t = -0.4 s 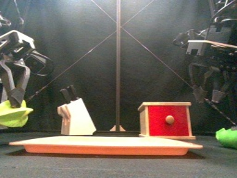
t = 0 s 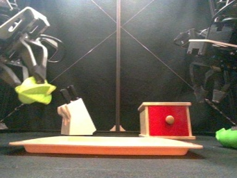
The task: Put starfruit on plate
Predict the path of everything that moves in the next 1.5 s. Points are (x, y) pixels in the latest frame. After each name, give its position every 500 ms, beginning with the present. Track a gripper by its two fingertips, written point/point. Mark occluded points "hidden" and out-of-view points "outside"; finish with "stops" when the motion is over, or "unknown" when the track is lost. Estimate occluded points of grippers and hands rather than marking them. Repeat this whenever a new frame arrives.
green starfruit: (35, 91) (91, 100) (117, 130) (108, 130)
left gripper: (41, 84)/(22, 90) (98, 93)/(81, 104) (126, 122)/(105, 137) (118, 120)/(93, 138)

